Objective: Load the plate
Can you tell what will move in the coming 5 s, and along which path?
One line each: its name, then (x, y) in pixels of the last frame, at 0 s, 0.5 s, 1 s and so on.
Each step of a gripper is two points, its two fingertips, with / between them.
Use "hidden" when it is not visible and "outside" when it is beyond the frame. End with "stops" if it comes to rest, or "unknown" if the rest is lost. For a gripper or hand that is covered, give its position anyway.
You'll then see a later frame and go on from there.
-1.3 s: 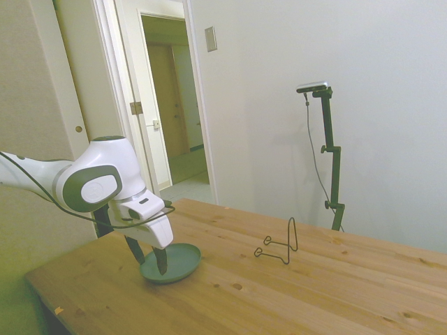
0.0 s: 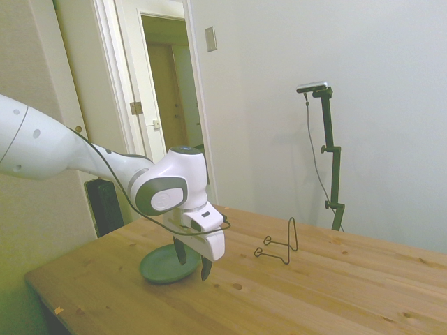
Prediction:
green plate: (170, 263) (170, 263) (170, 263) (170, 263) (170, 263) (168, 263) (166, 265) (164, 266) (179, 246) (208, 218) (249, 211)
gripper: (203, 276)/(184, 261) (197, 277)/(180, 261) (195, 278)/(178, 261) (195, 277)/(178, 259) (193, 277)/(179, 261) (188, 275)/(180, 267) (185, 275)/(183, 273) (184, 269)/(184, 269) (186, 238)/(186, 238) (223, 205)/(223, 205) (273, 190)/(273, 190)

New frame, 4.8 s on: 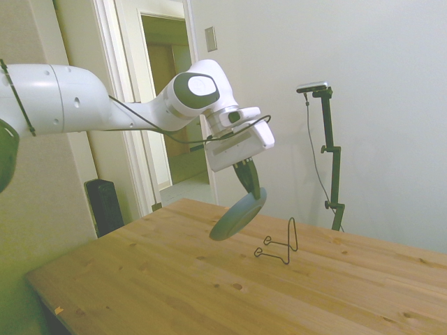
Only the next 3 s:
green plate: (238, 214) (266, 207) (270, 209) (274, 214) (278, 219) (282, 221) (286, 222)
gripper: (253, 197)/(253, 197) (281, 185)/(281, 185) (283, 183)/(283, 183) (285, 188)/(285, 188) (288, 194)/(288, 194) stops

